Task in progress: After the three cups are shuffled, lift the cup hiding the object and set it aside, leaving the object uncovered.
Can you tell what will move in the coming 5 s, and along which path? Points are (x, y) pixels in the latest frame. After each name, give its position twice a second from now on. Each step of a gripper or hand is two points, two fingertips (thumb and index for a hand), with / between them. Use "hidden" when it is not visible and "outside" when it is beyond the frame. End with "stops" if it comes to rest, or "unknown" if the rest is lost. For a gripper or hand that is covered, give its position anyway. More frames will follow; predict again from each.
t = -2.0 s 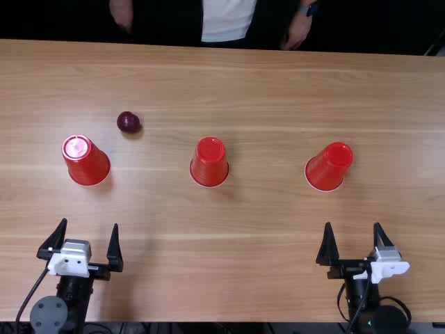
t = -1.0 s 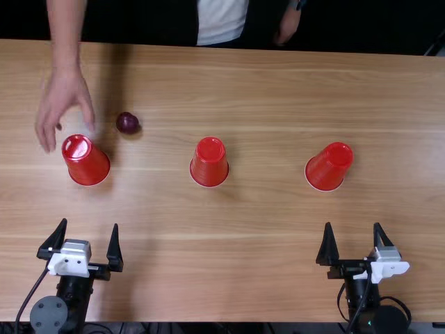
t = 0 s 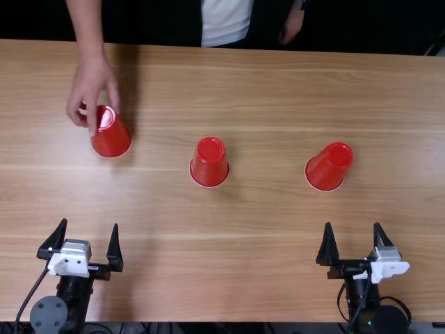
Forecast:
red plastic cup: (110, 131) (90, 160) (88, 161) (88, 161) (88, 161) (88, 161) (94, 160) (136, 148) (179, 136) (209, 153) (212, 166)
red plastic cup: (209, 162) (209, 162) (209, 162) (220, 172) (276, 191) (317, 158) stops
red plastic cup: (329, 167) (329, 167) (329, 167) (315, 160) (246, 140) (205, 166) (201, 167) (170, 168) (138, 170) (110, 158) (100, 151)
hand on the left: (117, 113)/(92, 135) (97, 141)/(69, 164) (174, 100)/(162, 123) (232, 135)/(233, 154) (294, 148)/(292, 172) (314, 115)/(316, 127) (231, 71)/(231, 88) (221, 80)/(222, 96) (210, 89)/(213, 104) (210, 114)/(216, 132) (213, 126)/(221, 145)
hand on the right: (281, 39)/(284, 44) (278, 38)/(280, 43) (316, 68)/(330, 84) (305, 127)/(319, 149) (248, 112)/(249, 126) (216, 114)/(209, 135) (250, 70)/(248, 89) (201, 90)/(198, 117) (151, 109)/(148, 145) (115, 103)/(108, 144) (101, 93)/(95, 133)

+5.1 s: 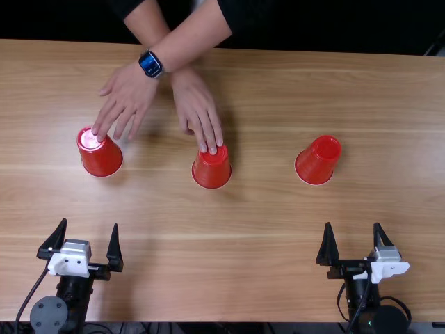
hand on the left: (213, 125)/(220, 145) (144, 28)/(150, 42) (144, 18)/(145, 27) (161, 31)/(156, 35) (149, 32)/(142, 37) outside outside outside outside (154, 2)/(146, 4) (154, 1)/(147, 3)
hand on the right: (100, 94)/(94, 134) (242, 46)/(243, 58) (289, 34)/(292, 39) (313, 30)/(316, 35) (301, 26)/(301, 38) (308, 26)/(307, 32) (305, 24)/(303, 29) (314, 15)/(310, 21) (310, 18)/(306, 24) stops
robot's left gripper: (69, 219)/(117, 225) (69, 219)/(117, 225) (70, 219)/(117, 225) (58, 219)/(110, 225) (41, 211)/(98, 214) (31, 214)/(90, 214) (37, 217)/(94, 215) (40, 216)/(96, 214) stops
robot's right gripper: (329, 222)/(376, 222) (329, 222)/(376, 222) (329, 222)/(376, 221) (344, 218)/(399, 216) (349, 210)/(407, 206) (346, 201)/(400, 196) (335, 211)/(385, 206) (311, 194)/(360, 182) (230, 163)/(272, 140) (195, 170)/(231, 146) (190, 162)/(226, 139)

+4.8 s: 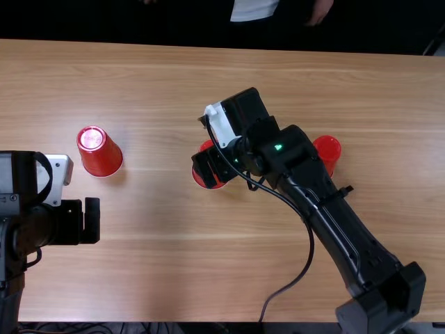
red plastic cup: (211, 165) (211, 165) (211, 165) (211, 165) (210, 165) (227, 152) (257, 152) (269, 197) (262, 201) (260, 202) (259, 202)
hand on the left: (154, 1)/(147, 3) outside outside outside (157, 2)/(149, 3) (158, 5)/(150, 6) (159, 8)/(151, 8) stops
hand on the right: (310, 19)/(306, 25) (308, 22)/(305, 27) (307, 24)/(304, 29) (306, 25)/(304, 31) (307, 26)/(304, 32) (308, 27)/(305, 32) (310, 28)/(308, 33) stops
robot's left gripper: (43, 214)/(98, 213) (43, 214)/(99, 213) (45, 217)/(99, 216) (45, 217)/(100, 216) (48, 217)/(102, 217) (50, 217)/(104, 217) (50, 217)/(104, 217) (48, 220)/(103, 221) (45, 224)/(101, 224) (44, 228)/(100, 229) (41, 232)/(98, 233)
robot's right gripper: (193, 167)/(229, 143) (192, 159)/(228, 136) (192, 163)/(227, 142) (191, 164)/(224, 144) (198, 163)/(219, 150) (200, 148)/(222, 134) (249, 154)/(275, 141) (259, 209)/(283, 197) (251, 203)/(277, 191) (248, 205)/(281, 189) (284, 206)/(328, 190)

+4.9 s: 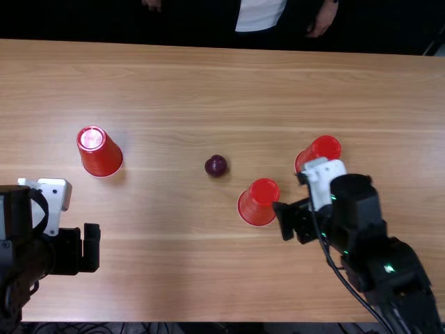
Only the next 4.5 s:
robot's left gripper: (42, 231)/(99, 232) (44, 248)/(100, 250) (48, 275)/(103, 277) (57, 277)/(108, 278) (60, 254)/(110, 258) (63, 221)/(113, 225) stops
robot's right gripper: (273, 203)/(316, 186) (337, 223)/(390, 217) (342, 260)/(398, 254) (338, 282)/(393, 277) (344, 262)/(401, 259) (346, 226)/(403, 224) (331, 222)/(381, 220) (329, 222)/(378, 221) stops

